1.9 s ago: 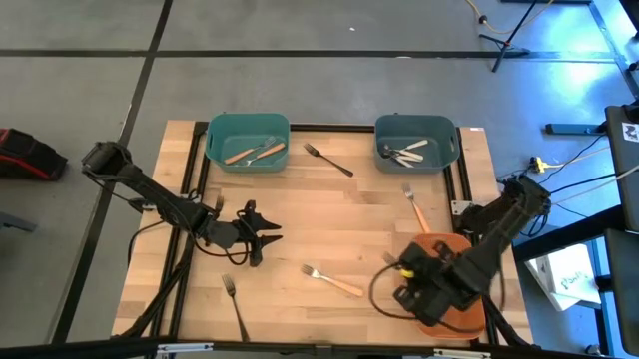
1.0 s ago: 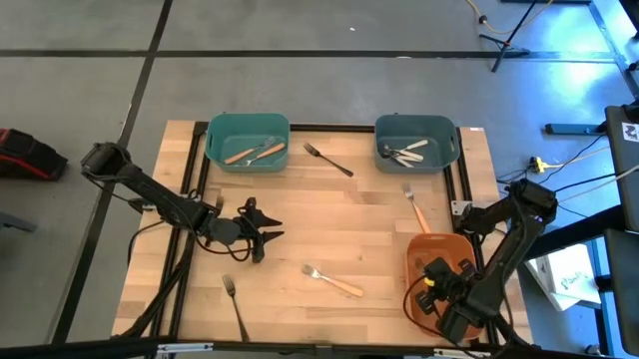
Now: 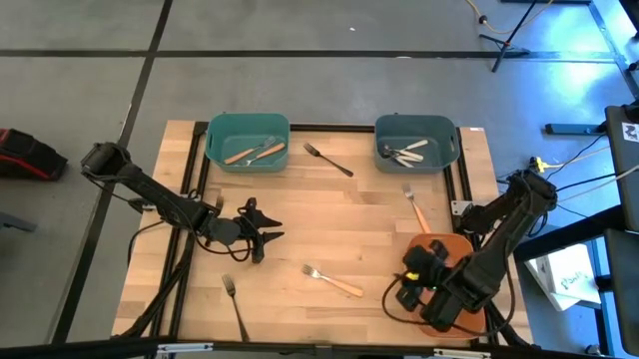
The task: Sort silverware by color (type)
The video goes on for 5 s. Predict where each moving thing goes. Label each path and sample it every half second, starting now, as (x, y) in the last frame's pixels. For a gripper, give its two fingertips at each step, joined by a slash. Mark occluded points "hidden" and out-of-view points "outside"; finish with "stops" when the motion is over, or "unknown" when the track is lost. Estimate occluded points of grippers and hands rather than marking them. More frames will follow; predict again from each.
wooden-handled fork: (332, 280) (332, 280) (332, 280) (332, 280) (332, 278) (329, 261) (320, 249) (310, 247) (301, 246) (295, 244) (291, 245)
robot's left gripper: (283, 225)/(285, 233) (283, 227)/(284, 235) (283, 229)/(284, 237) (283, 229)/(284, 237) (283, 229)/(284, 237) (283, 231)/(284, 239) (287, 232)/(288, 241) (292, 239)/(292, 248) (293, 235)/(293, 244) (293, 237)/(293, 237) (292, 241)/(292, 241)
robot's right gripper: (397, 274)/(405, 264) (352, 277)/(357, 264) (335, 285)/(339, 272) (336, 285)/(339, 275) (338, 282)/(339, 280) (335, 267)/(335, 265) (323, 243)/(324, 241) (306, 242)/(307, 240) (298, 243)/(299, 241) (295, 244)/(296, 242) (301, 252)/(305, 244)

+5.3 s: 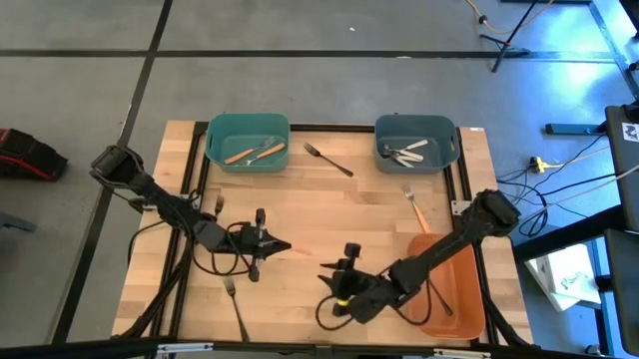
wooden-handled fork: (289, 246) (284, 221) (267, 174) (259, 161) (250, 152) (247, 150) stops
robot's left gripper: (291, 246)/(291, 246) (292, 222)/(292, 222) (279, 176)/(279, 176) (264, 152)/(264, 152) (248, 137)/(248, 137) (243, 133)/(243, 133) (243, 133)/(243, 133) (250, 145)/(250, 145) (247, 144)/(249, 149) (242, 153)/(245, 158) (241, 204)/(243, 210)
robot's right gripper: (318, 272)/(320, 263) (324, 257)/(327, 249) (321, 257)/(322, 248) stops

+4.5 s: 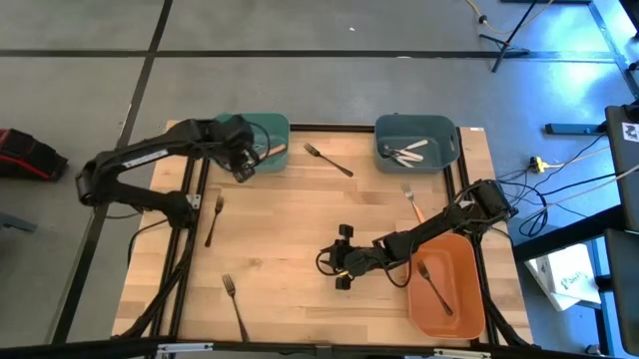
robot's left gripper: (242, 153)/(245, 158) (241, 204)/(243, 210) (239, 252)/(240, 259) (230, 295)/(234, 301) (234, 305)/(239, 309) (234, 304)/(239, 308) (230, 307)/(235, 310) (228, 309)/(233, 313) (230, 306)/(235, 309) (233, 299)/(237, 303) (227, 296)/(232, 300)
robot's right gripper: (320, 260)/(321, 251) (320, 260)/(321, 251) (320, 260)/(321, 251) (320, 260)/(321, 252) (322, 264)/(323, 255) (325, 274)/(326, 265) stops

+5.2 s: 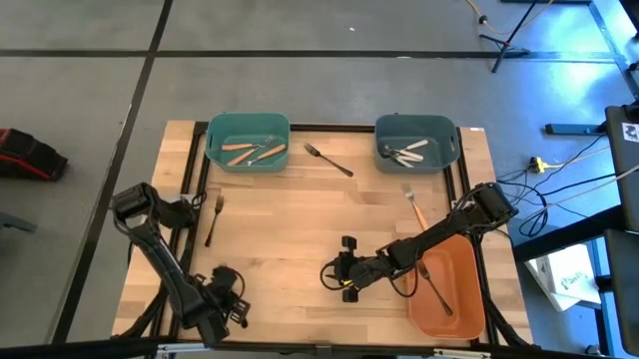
dark metal fork: hidden hidden (235, 294) (243, 288) (253, 281) (266, 272) (277, 265) (283, 263) (284, 257) (292, 243) (297, 240)
robot's left gripper: (228, 294)/(234, 297) (232, 290)/(238, 293) (233, 291)/(238, 294) (237, 290)/(238, 290) (252, 281)/(253, 282) (273, 267)/(273, 268) (285, 258)/(286, 258) (289, 258)/(289, 259) (289, 258)/(290, 261) (282, 270)/(285, 279) (277, 266)/(280, 274)
robot's right gripper: (326, 274)/(326, 266) (326, 274)/(326, 266) (326, 274)/(326, 265) (326, 273)/(326, 265) (321, 281)/(320, 267) (303, 273)/(304, 253) (295, 257)/(298, 239) (294, 250)/(296, 241) (294, 241)/(294, 241) (297, 234)/(297, 234) (300, 231)/(300, 231)

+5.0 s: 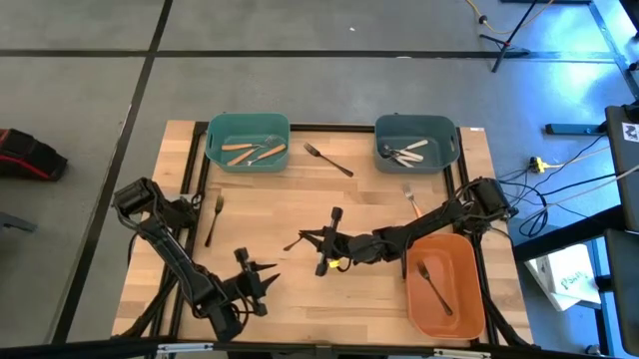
dark metal fork: (297, 240) (299, 239) (307, 232) (315, 224) (329, 212) (361, 186) hidden hidden (407, 164) stops
robot's left gripper: (277, 266)/(280, 274) (272, 260)/(275, 268) (270, 243)/(273, 250) (281, 254)/(282, 262) (286, 262)/(286, 271) (288, 258)/(288, 267) (292, 249)/(293, 257) (296, 234)/(297, 242) (301, 229)/(301, 237) (303, 226)/(304, 234) (304, 211)/(306, 218)
robot's right gripper: (300, 231)/(300, 231) (301, 230)/(301, 230) (300, 227)/(300, 227) (303, 223)/(303, 223) (327, 204)/(327, 204) (359, 178)/(359, 178) (378, 154)/(378, 154) (393, 144)/(393, 144) (407, 142)/(407, 142) (420, 146)/(420, 146) (423, 141)/(423, 141)

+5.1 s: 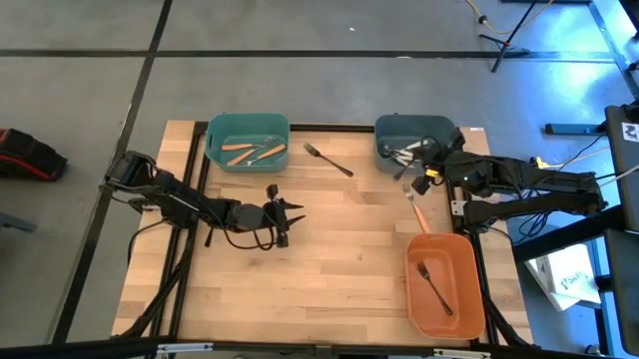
dark metal fork: (409, 165) (422, 231) (431, 278) (431, 290) stops
robot's left gripper: (304, 208)/(306, 216) (304, 223)/(305, 231) (298, 248)/(298, 256) (297, 250)/(296, 258) (296, 251)/(295, 258) (274, 226)/(277, 232) (231, 212)/(237, 215) (221, 216)/(227, 220) (215, 217)/(221, 221) (214, 216)/(220, 219) (212, 216)/(215, 219)
robot's right gripper: (415, 149)/(415, 149) (419, 191)/(419, 191) (422, 254)/(422, 254) (422, 261)/(422, 261) (431, 272)/(434, 265) (387, 233)/(390, 223) (360, 225)/(361, 216) (352, 228)/(352, 220) (346, 232)/(346, 223) stops

